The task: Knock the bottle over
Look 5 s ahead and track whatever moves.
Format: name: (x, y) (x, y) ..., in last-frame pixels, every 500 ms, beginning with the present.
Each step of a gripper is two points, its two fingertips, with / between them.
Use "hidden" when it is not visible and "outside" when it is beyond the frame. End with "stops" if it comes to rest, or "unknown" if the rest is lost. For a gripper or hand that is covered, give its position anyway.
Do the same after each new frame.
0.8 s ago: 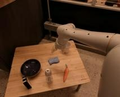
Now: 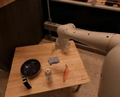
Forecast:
robot's right gripper: (52, 52)/(62, 53) (52, 52)/(62, 53) (52, 52)/(62, 53) (58, 55)/(67, 57) (56, 65)/(58, 65) (52, 70)/(53, 70) (52, 72)/(52, 72) (52, 69)/(52, 69) (51, 69)/(51, 69) (51, 69)/(52, 69) (52, 69)/(53, 69)

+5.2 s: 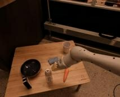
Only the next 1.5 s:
clear plastic bottle with white cap: (49, 76) (49, 76) (49, 76) (43, 79)
small black and white box: (27, 83) (27, 83) (27, 83) (25, 84)
robot's right gripper: (53, 69)/(53, 69) (53, 69)/(54, 70) (51, 69)/(51, 70) (41, 70)/(41, 70)

